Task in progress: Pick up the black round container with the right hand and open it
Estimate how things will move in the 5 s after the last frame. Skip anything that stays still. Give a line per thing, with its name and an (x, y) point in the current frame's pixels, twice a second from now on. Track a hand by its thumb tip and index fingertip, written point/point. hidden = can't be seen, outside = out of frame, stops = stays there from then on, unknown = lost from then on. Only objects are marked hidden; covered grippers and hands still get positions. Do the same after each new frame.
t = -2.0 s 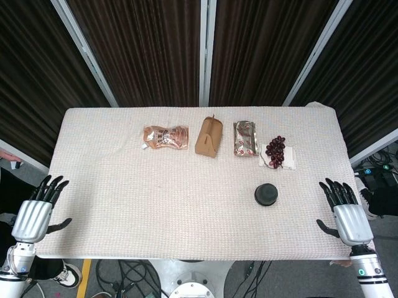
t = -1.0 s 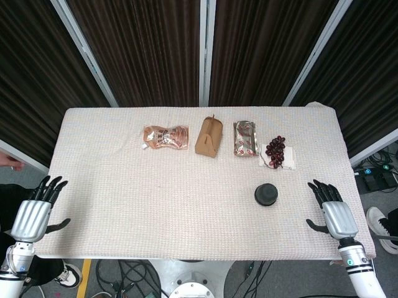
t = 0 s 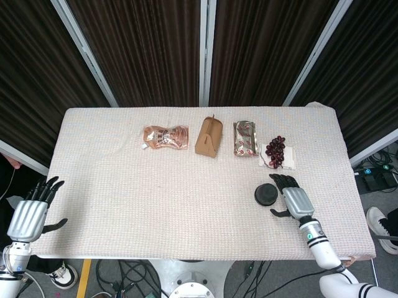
black round container cover: (266, 194) (266, 194) (266, 194) (266, 194) (266, 194) (266, 188) (265, 176) (272, 172) (264, 168) (266, 176) (243, 189)
black round container base with dice: (266, 196) (266, 196) (266, 196) (265, 196) (265, 195) (265, 189) (264, 177) (272, 173) (263, 169) (265, 177) (242, 190)
right robot hand: (271, 210)/(270, 175) (266, 209)/(264, 175) (264, 207)/(263, 175) (264, 206)/(263, 174) (265, 205)/(264, 173) (265, 200)/(264, 169) (264, 189)/(262, 163) (271, 186)/(270, 158) (262, 184)/(259, 154) (266, 190)/(260, 163) (246, 201)/(235, 177)

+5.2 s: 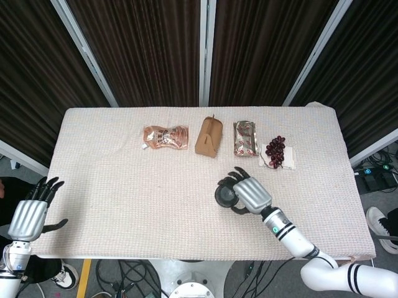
black round container cover: (227, 195) (237, 184) (267, 173) (241, 181) (234, 188) (261, 189) (260, 193) (259, 198) (259, 199) (259, 198) (270, 193)
black round container base with dice: (226, 196) (236, 186) (267, 174) (240, 182) (233, 189) (260, 190) (259, 194) (258, 198) stops
left robot hand: (67, 220)/(63, 182) (66, 220)/(62, 182) (70, 220)/(68, 183) (69, 221)/(66, 183) (67, 222)/(64, 184) (71, 222)/(70, 184) stops
right robot hand: (232, 207)/(218, 183) (239, 197)/(229, 173) (268, 186)/(262, 160) (242, 194)/(235, 169) (236, 201)/(227, 176) (262, 201)/(255, 177) (261, 204)/(255, 181) (261, 210)/(254, 179) (262, 211)/(255, 176) (261, 210)/(254, 176) (271, 204)/(267, 171)

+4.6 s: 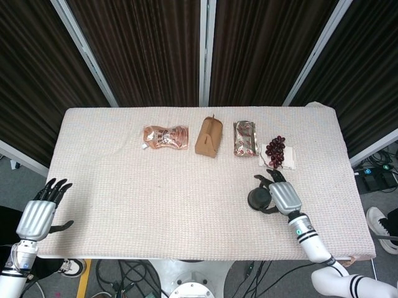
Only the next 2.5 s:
black round container cover: (259, 198) (273, 191) (286, 188) (292, 194) stops
right robot hand: (261, 210)/(254, 176) (273, 203)/(270, 169) (285, 199)/(285, 166) (292, 205)/(292, 169) (299, 209)/(297, 169) (310, 218)/(305, 178)

